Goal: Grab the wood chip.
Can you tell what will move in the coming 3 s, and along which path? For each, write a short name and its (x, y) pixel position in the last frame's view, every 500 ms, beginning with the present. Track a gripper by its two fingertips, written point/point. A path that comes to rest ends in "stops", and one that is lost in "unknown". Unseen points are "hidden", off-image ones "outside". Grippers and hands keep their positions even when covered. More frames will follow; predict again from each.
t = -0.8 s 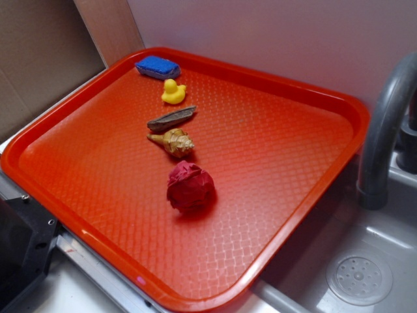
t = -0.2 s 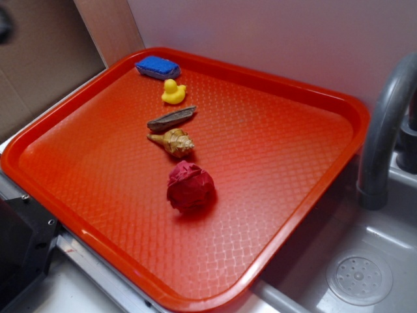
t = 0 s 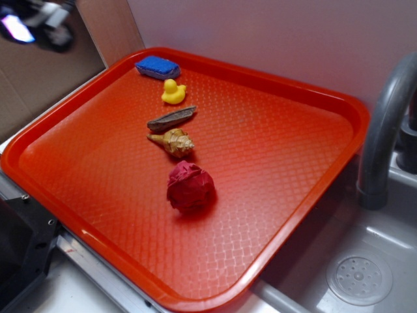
tan spiral seashell: (174, 142) (174, 142) (169, 150) (168, 153) stops
robot's right gripper: (33, 34)/(65, 39) (118, 76)/(152, 84) (142, 115)/(176, 120) (142, 121)/(177, 127) (151, 118)/(186, 127) (155, 119)/(173, 127) (155, 119)/(171, 127)

